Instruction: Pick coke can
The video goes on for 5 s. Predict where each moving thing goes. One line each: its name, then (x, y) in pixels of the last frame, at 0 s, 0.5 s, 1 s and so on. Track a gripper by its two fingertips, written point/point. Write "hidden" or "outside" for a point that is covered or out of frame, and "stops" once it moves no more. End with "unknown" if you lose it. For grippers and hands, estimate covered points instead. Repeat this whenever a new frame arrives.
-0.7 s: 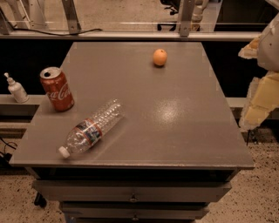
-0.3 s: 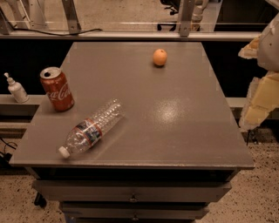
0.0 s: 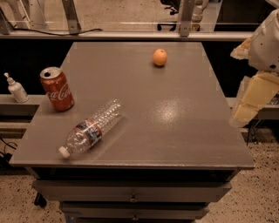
robot gripper: (234, 125)/(232, 55) (197, 120)/(201, 57) (162, 118)/(173, 61) (130, 117)/(147, 66) (119, 118)/(138, 67) (107, 116)/(128, 67) (82, 112)/(105, 66) (61, 110)/(84, 65) (44, 111)/(68, 65) (36, 106)/(58, 65) (33, 98)/(49, 71)

